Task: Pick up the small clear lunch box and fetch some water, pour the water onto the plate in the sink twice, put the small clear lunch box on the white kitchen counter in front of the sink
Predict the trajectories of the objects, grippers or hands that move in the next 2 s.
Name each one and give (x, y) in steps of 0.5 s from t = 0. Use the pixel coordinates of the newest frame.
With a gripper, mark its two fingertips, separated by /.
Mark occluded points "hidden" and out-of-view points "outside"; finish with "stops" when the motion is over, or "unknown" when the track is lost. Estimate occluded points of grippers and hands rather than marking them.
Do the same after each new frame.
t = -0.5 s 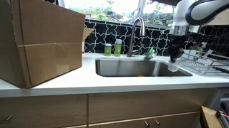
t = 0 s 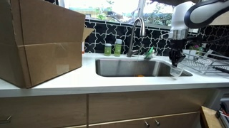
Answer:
gripper: (174, 67)/(175, 68) (175, 71)/(176, 72) (173, 71)/(175, 72) (169, 67)/(176, 71) (169, 46)/(173, 50)

